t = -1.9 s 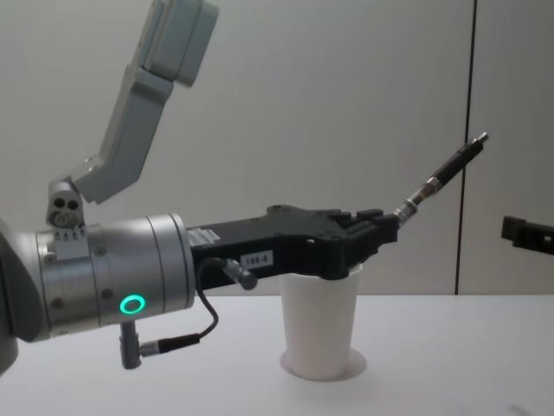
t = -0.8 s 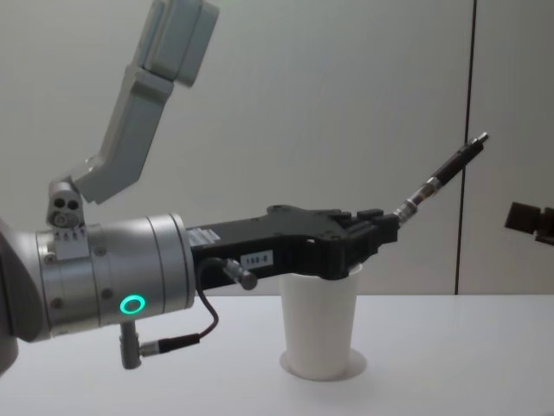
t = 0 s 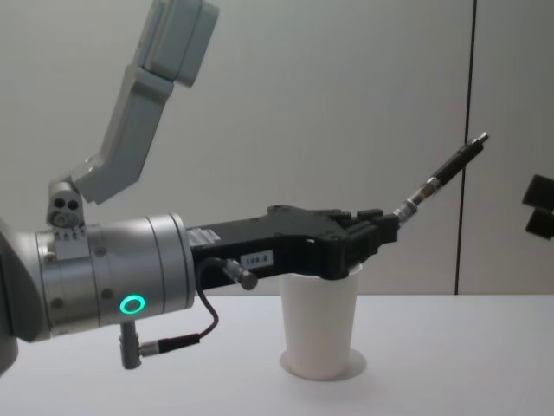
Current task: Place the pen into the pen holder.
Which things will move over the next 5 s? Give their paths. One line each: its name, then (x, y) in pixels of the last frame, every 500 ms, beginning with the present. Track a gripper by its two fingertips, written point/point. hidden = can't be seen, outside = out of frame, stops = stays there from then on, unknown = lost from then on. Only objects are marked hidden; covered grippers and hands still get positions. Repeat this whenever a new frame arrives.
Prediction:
right gripper: (528, 191)/(531, 222) (518, 179)/(520, 218) (476, 172)/(489, 218) (450, 169)/(473, 219) (423, 166)/(457, 220) (408, 161)/(447, 217) (398, 158)/(438, 212) (404, 162)/(432, 201) (411, 166)/(427, 190) (415, 161)/(427, 181) (422, 156)/(432, 174)

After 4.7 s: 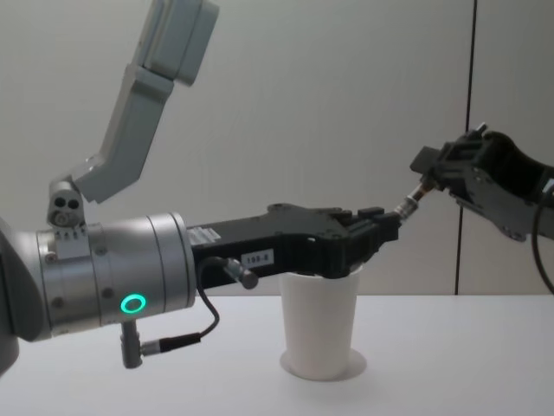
black and silver pen: (424, 187) (432, 185) (439, 182) (457, 171) (461, 156) (439, 153) (406, 158) (387, 166) (370, 176) (357, 184) hidden
left gripper: (393, 226)/(379, 218) (406, 232)/(369, 215) (418, 238)/(360, 213) (423, 240)/(356, 212) stops
right gripper: (416, 159)/(427, 178) (425, 154)/(435, 172) (434, 149)/(444, 166) (448, 139)/(458, 152) (452, 122)/(461, 131) (429, 120)/(436, 125) (396, 125)/(403, 130) (377, 134)/(384, 138) (361, 143)/(368, 146) (346, 154)/(354, 156) (335, 168)/(347, 169)

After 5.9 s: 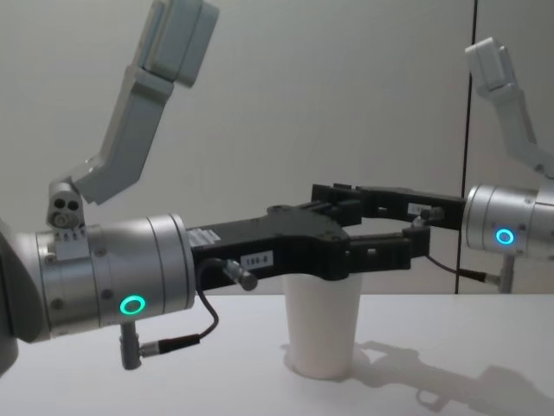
left gripper: (423, 240)/(356, 212) (423, 240)/(356, 212) (423, 240)/(356, 212) (423, 240)/(356, 212) (423, 240)/(356, 212) (423, 240)/(356, 212) (423, 240)/(356, 212) (423, 240)/(356, 212) (423, 240)/(356, 212) (420, 240)/(352, 212) (396, 238)/(326, 210)
right gripper: (315, 194)/(335, 193) (305, 198)/(343, 195) (304, 198)/(345, 195) (313, 187)/(354, 186) (340, 171)/(381, 172) (380, 166)/(423, 166) (420, 172)/(468, 174) (461, 190)/(516, 194) (491, 211)/(547, 216) (498, 221)/(552, 227) (487, 229)/(552, 229)

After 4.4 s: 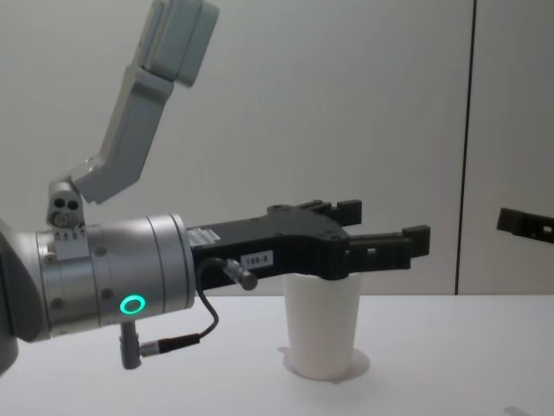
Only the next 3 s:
left gripper: (423, 240)/(356, 212) (403, 239)/(334, 211) (366, 235)/(295, 208) (328, 228)/(254, 201) (295, 218)/(218, 191) (275, 212)/(196, 185) (275, 211)/(196, 185)
right gripper: (500, 219)/(552, 226) (490, 227)/(552, 230) (478, 232)/(552, 227) stops

